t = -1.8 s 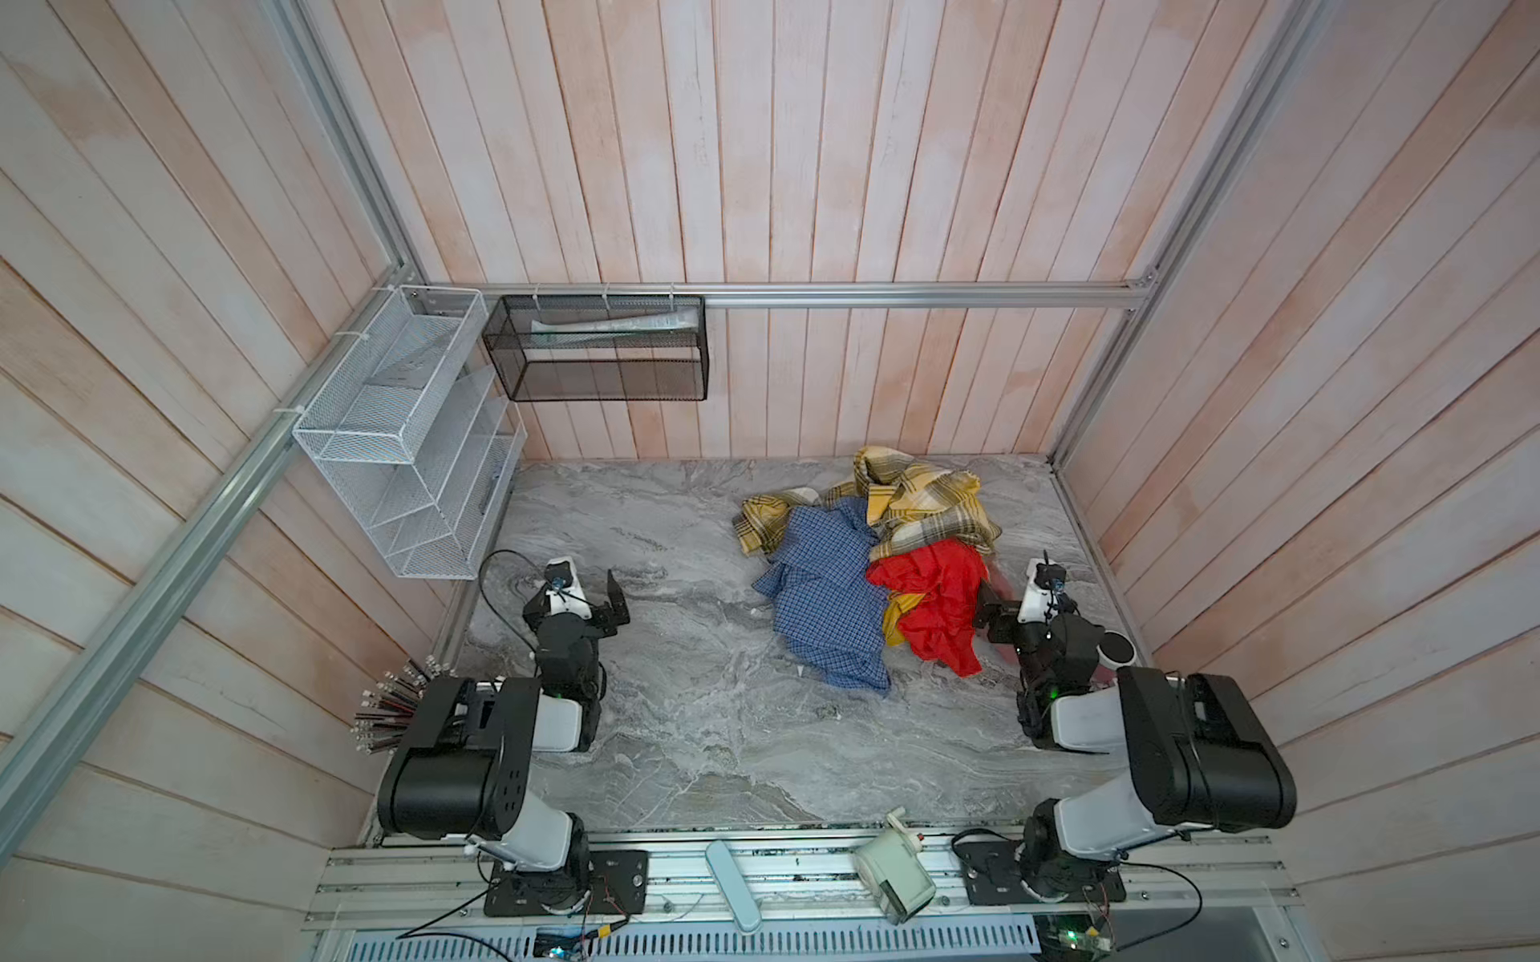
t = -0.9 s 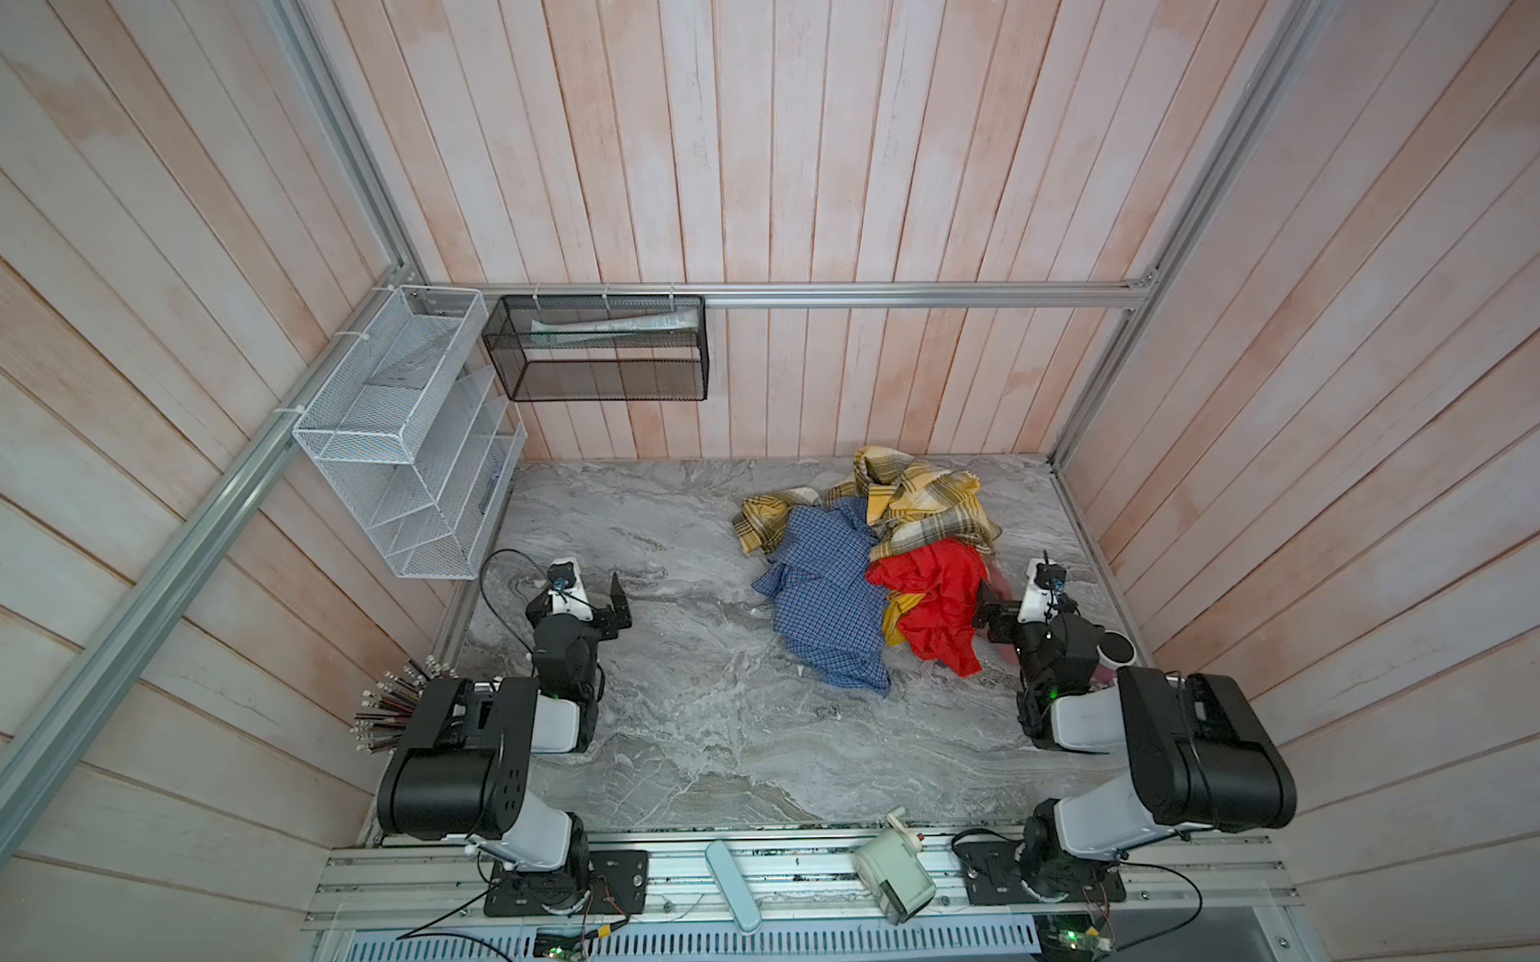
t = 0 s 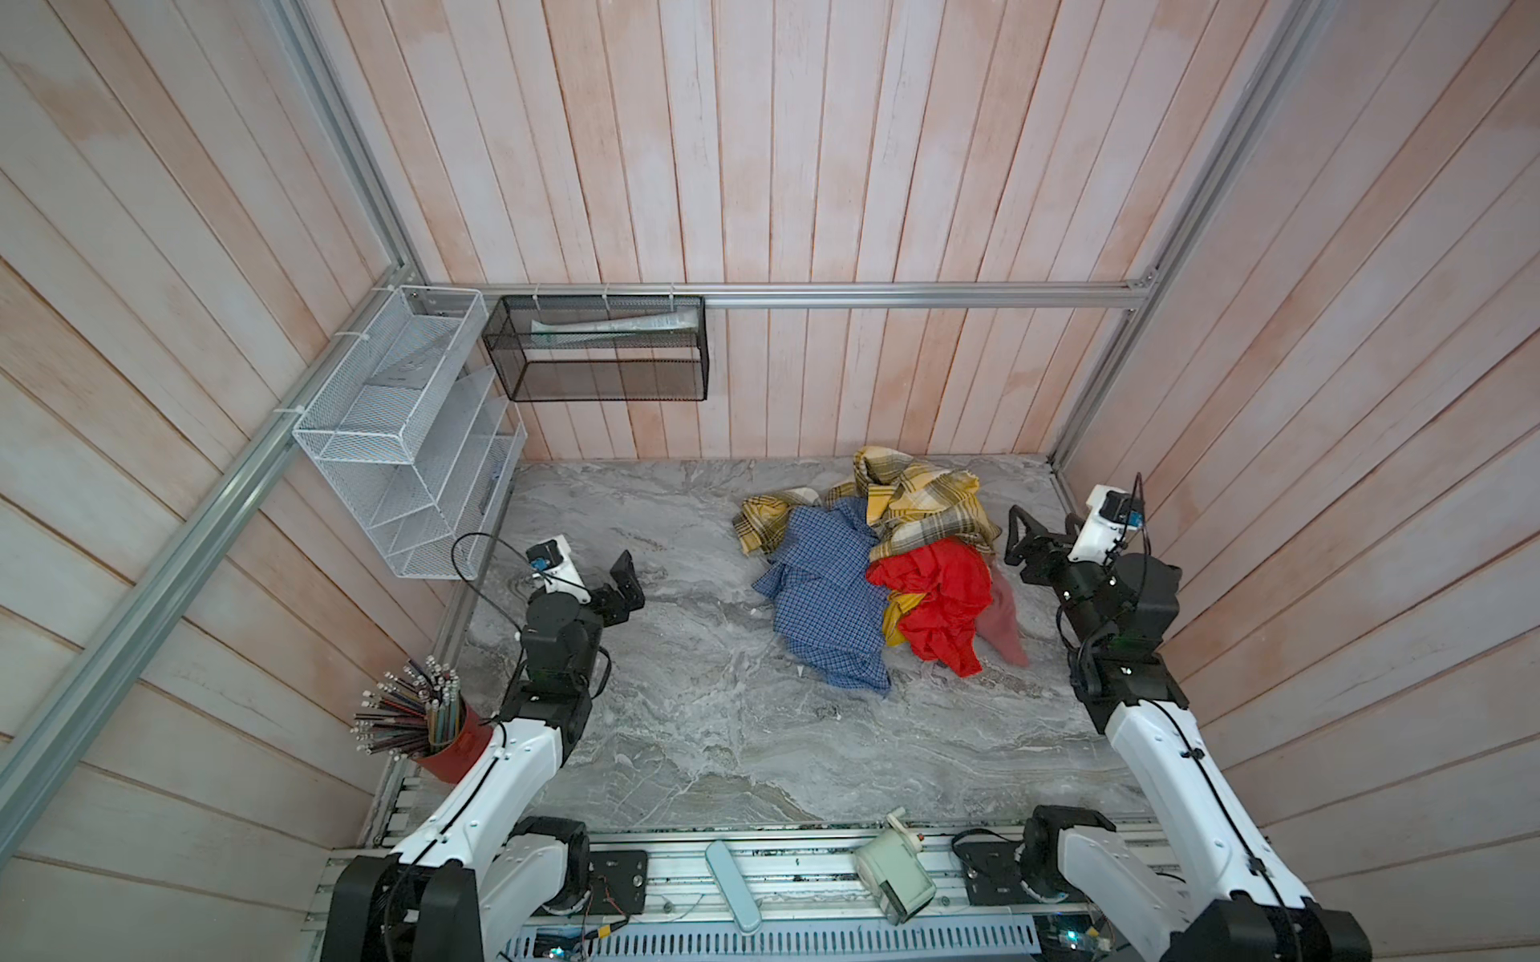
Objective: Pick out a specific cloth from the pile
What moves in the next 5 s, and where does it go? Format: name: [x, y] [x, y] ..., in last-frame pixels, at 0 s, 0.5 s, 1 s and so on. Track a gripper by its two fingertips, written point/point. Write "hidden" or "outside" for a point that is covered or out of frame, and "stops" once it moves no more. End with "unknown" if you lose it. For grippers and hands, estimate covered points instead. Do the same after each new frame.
red cloth: [936, 596] [936, 596] [936, 596] [937, 592] [938, 579] [933, 558] [907, 531] [857, 504] [803, 495] [753, 498] [725, 513]
left gripper: [563, 560]/[626, 551] [611, 584]/[662, 582] [613, 586]/[663, 584] [619, 591]/[668, 589] [632, 597]/[678, 596] [648, 600]/[692, 600] [672, 598]/[714, 601] [699, 589]/[744, 597] [724, 574]/[771, 581] [748, 556]/[794, 560] [709, 539]/[761, 542]
right gripper: [1013, 505]/[1076, 512] [936, 568]/[982, 558] [936, 576]/[961, 567] [942, 574]/[953, 566] [943, 548]/[950, 543] [945, 504]/[952, 500] [926, 456]/[934, 452] [879, 425]/[886, 420] [820, 427]/[827, 422] [758, 445]/[765, 440] [740, 491]/[752, 485]

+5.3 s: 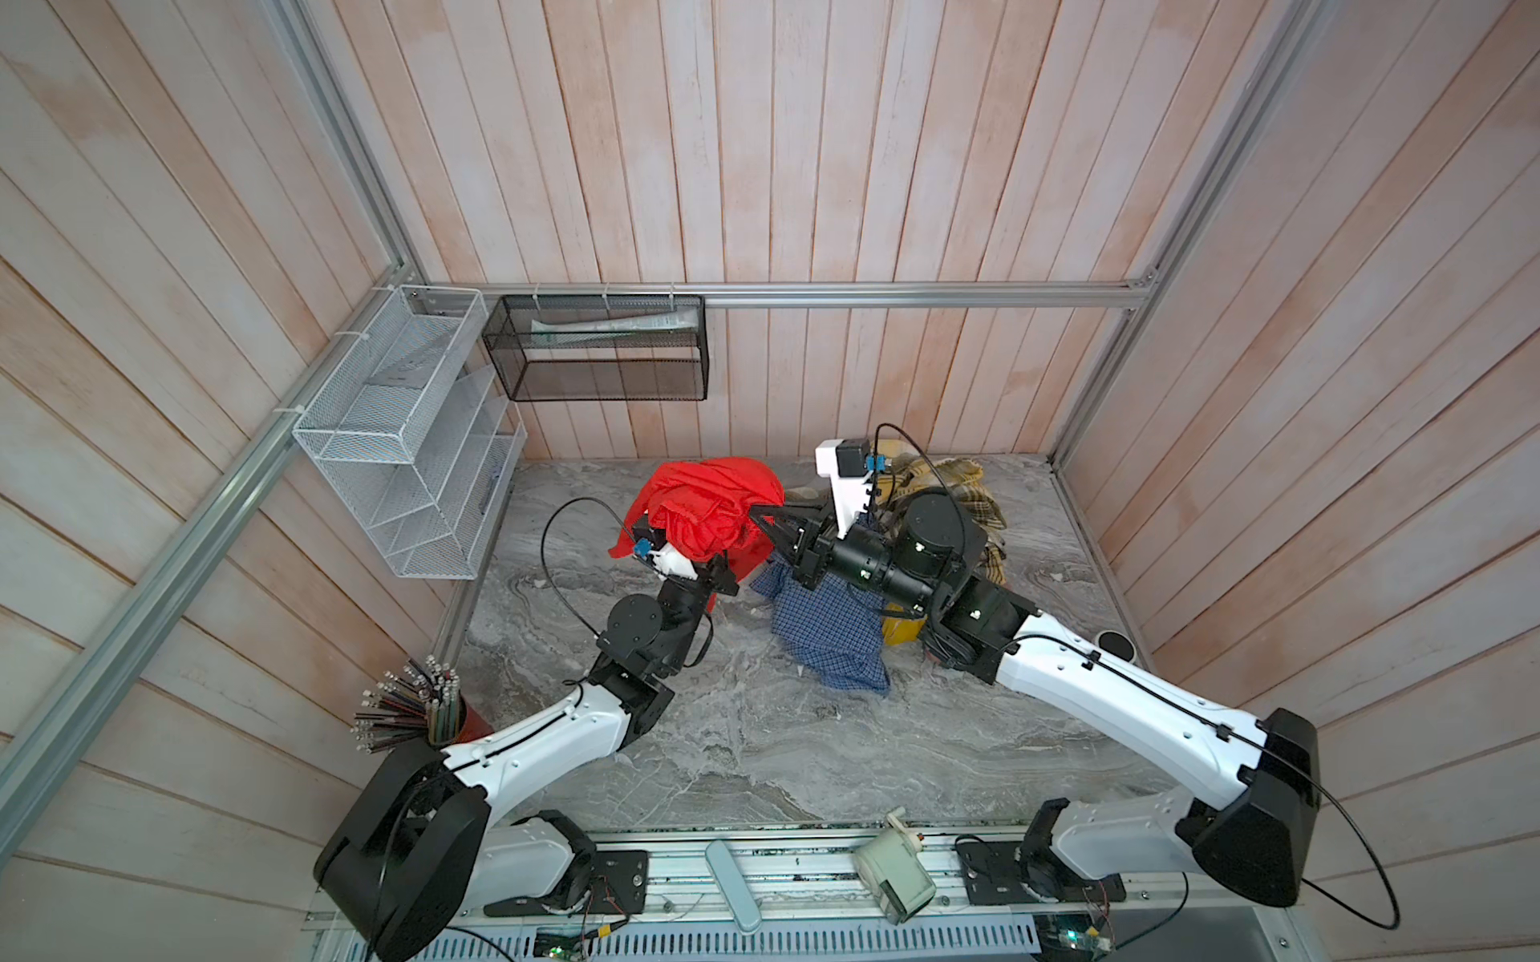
red cloth: [705, 515] [643, 517] [614, 527] [624, 554] [605, 572] [602, 590] [602, 592] [602, 592] [614, 593] [623, 591] [625, 585]
left gripper: [676, 532]/[729, 539] [609, 529]/[662, 544] [570, 529]/[614, 539] [589, 535]/[622, 545] [575, 553]/[607, 566] [572, 575]/[611, 592] [571, 579]/[609, 597] [577, 551]/[611, 565] [604, 552]/[631, 568] [628, 552]/[645, 569] [638, 551]/[649, 567]
right gripper: [746, 510]/[765, 503] [760, 519]/[811, 491] [859, 551]/[909, 534] [930, 562]/[991, 555] [936, 560]/[999, 553] [937, 560]/[999, 553] [940, 557]/[1003, 550] stops

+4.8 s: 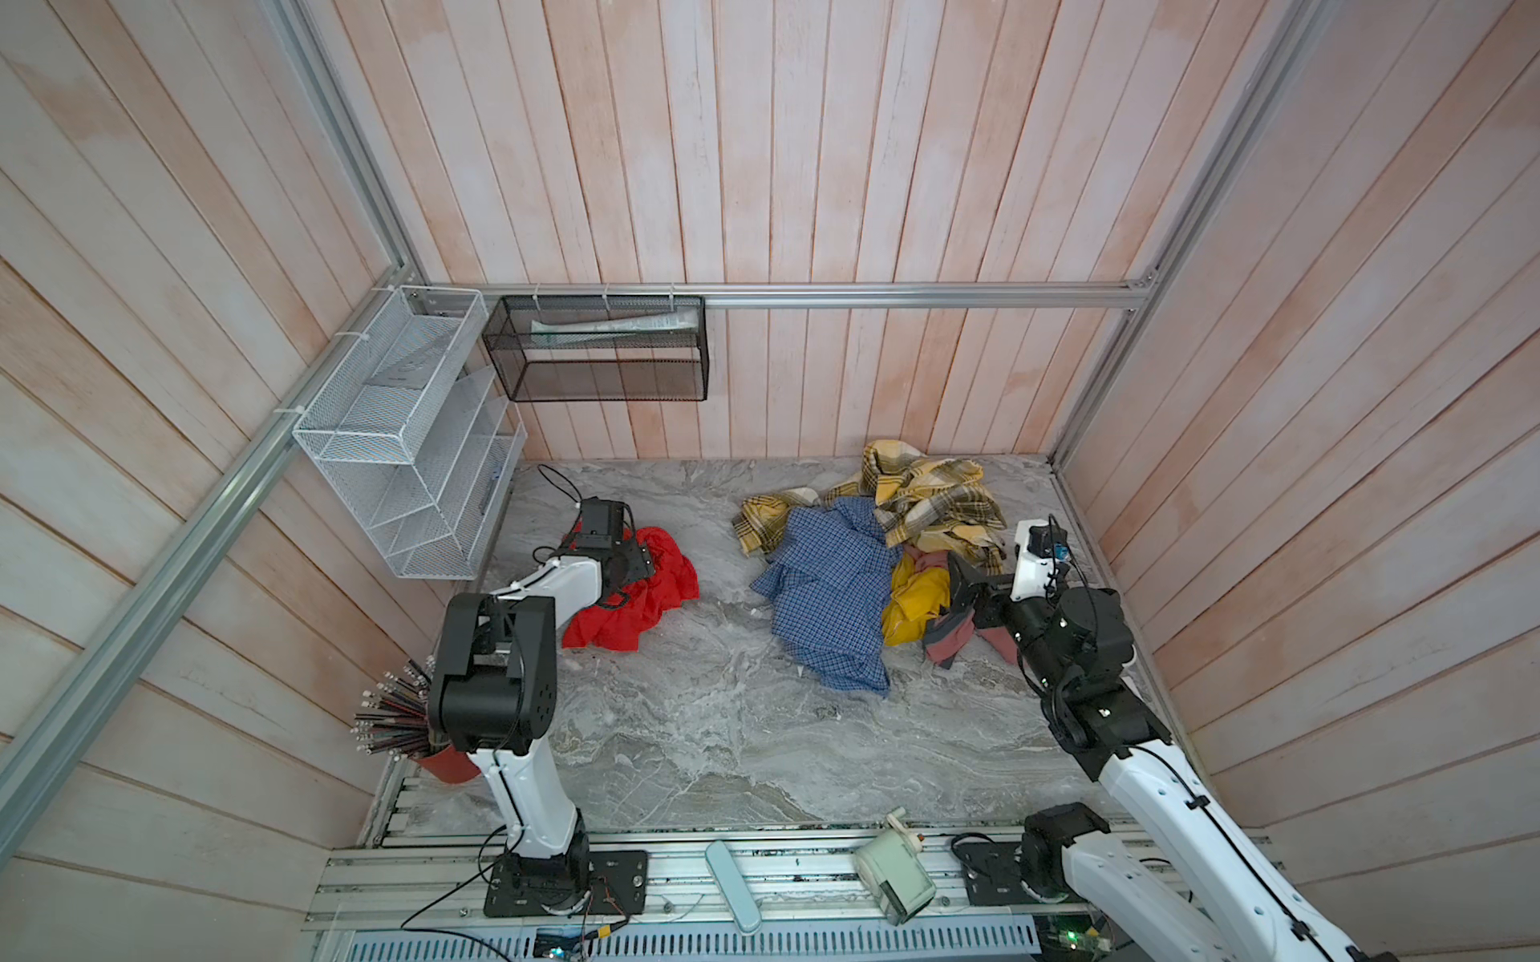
left gripper: [638, 551]/[650, 568] [638, 551]/[647, 565] [639, 518]/[646, 536] [645, 534]/[648, 557] [649, 557]/[650, 586] [654, 563]/[652, 598] [673, 567]/[667, 607] [643, 567]/[666, 580] [563, 584]/[626, 577] [546, 584]/[614, 575] [544, 587]/[616, 577]
right gripper: [948, 553]/[1013, 546] [948, 556]/[1013, 546] [952, 545]/[1010, 539] [947, 544]/[1001, 538] [941, 546]/[994, 539] [941, 546]/[994, 539] [943, 546]/[996, 539] [945, 556]/[1002, 548] [958, 582]/[1020, 570] [977, 582]/[1039, 570] [979, 577]/[1042, 565]

